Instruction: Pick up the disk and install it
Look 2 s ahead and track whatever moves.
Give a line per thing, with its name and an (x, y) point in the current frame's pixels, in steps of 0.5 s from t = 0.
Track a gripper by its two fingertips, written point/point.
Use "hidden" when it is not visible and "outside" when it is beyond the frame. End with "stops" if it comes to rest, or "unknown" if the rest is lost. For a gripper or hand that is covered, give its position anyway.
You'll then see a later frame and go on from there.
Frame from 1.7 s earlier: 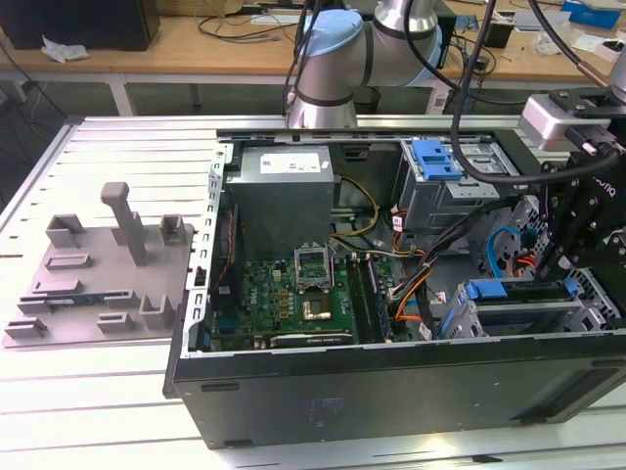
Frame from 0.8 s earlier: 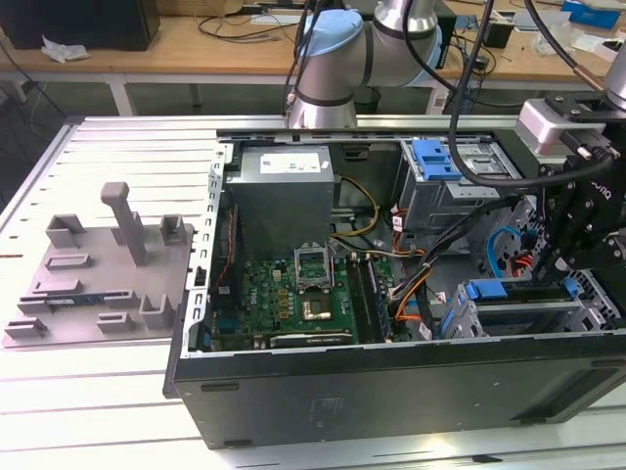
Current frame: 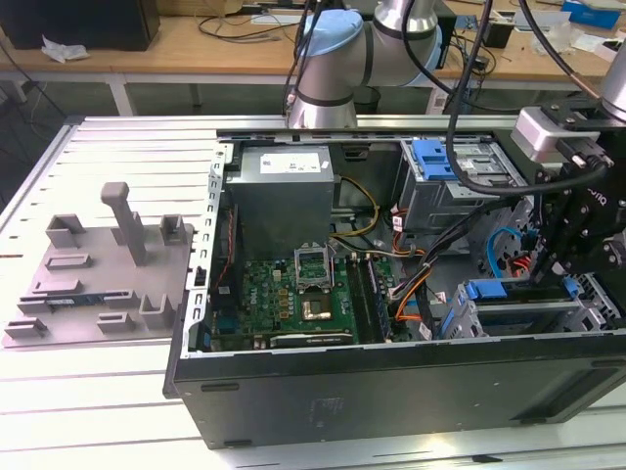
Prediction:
gripper: (541, 273)/(544, 278) (540, 275)/(543, 280) (539, 276)/(542, 281) (540, 263)/(552, 281) (547, 249)/(564, 273)

